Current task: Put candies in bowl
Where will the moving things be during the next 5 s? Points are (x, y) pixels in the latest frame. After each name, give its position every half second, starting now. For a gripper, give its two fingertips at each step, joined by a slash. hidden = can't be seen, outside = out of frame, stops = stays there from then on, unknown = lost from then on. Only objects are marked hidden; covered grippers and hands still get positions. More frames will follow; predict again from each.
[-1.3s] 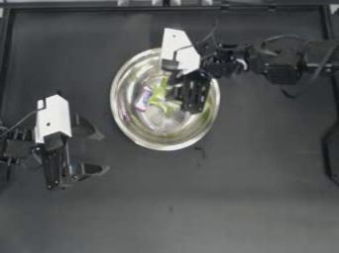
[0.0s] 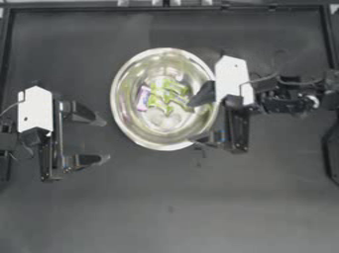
left gripper: (105, 124)/(109, 157) (101, 121)/(102, 156) (95, 119)/(95, 156) (89, 120)/(88, 156) (85, 121)/(85, 156) (83, 124)/(82, 159) (73, 123)/(71, 158) (67, 119)/(66, 154) (62, 115)/(61, 151) (55, 113)/(54, 149) (48, 112)/(46, 148)
right gripper: (188, 105)/(188, 139) (205, 109)/(205, 145) (216, 110)/(216, 146) (222, 110)/(222, 146) (230, 110)/(230, 145) (239, 110)/(239, 146) (249, 105)/(249, 141) (258, 104)/(258, 140) (267, 103)/(267, 139) (278, 101)/(278, 137) (290, 97)/(291, 135)

